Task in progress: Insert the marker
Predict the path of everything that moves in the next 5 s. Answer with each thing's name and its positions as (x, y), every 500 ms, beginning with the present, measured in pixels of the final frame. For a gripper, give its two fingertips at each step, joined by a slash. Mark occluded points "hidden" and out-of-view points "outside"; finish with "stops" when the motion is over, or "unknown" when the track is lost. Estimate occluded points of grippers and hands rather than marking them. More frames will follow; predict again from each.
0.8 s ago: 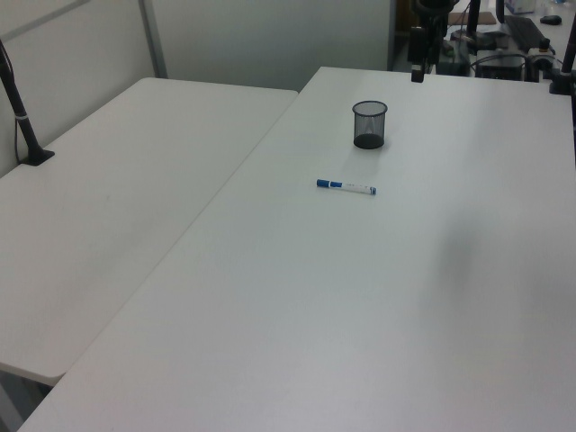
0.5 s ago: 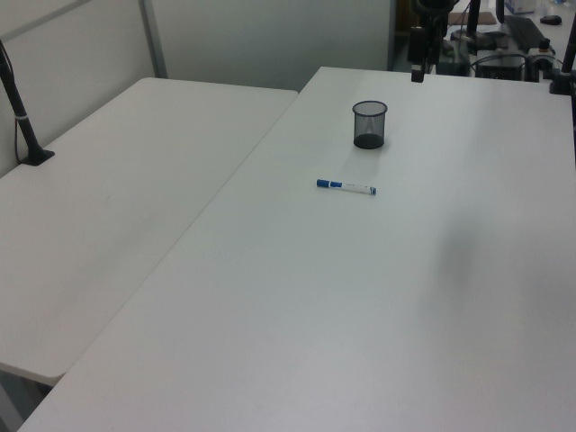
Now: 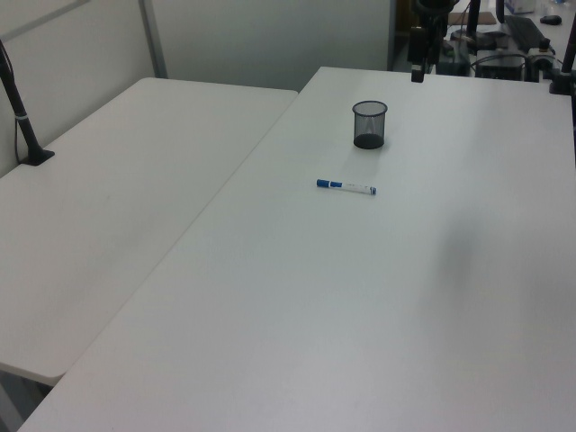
blue and white marker: (347, 187) (347, 187) (347, 187) (347, 187) (347, 187) (347, 187) (346, 187) (342, 180) (338, 171) (341, 115) (350, 79)
gripper: (432, 64)/(417, 81) (430, 67)/(415, 85) (406, 83)/(391, 101) (368, 121)/(353, 139) (348, 149)/(333, 168) (335, 165)/(323, 181) (327, 178)/(318, 190) (322, 181)/(319, 185) (315, 164)/(312, 168) (320, 103)/(316, 106) (333, 57)/(328, 60)

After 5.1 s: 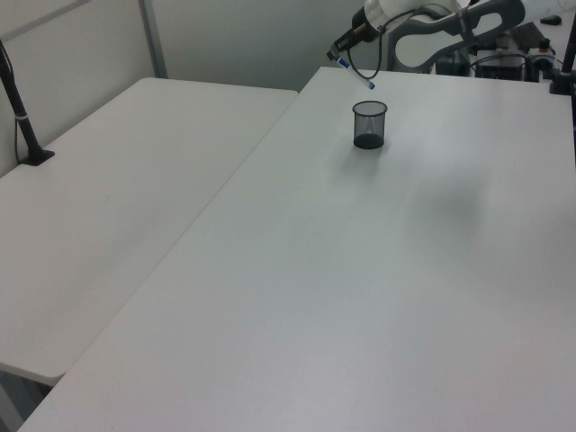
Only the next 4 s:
blue and white marker: (353, 70) (361, 85) (357, 88) (359, 95) (364, 113) stops
gripper: (335, 54)/(330, 57) (344, 71)/(340, 74) (340, 72)/(336, 75) (343, 76)/(338, 80) (349, 73)/(334, 85) (333, 82)/(315, 99) (339, 89)/(321, 109) (397, 78)/(380, 100) (420, 64)/(405, 81)

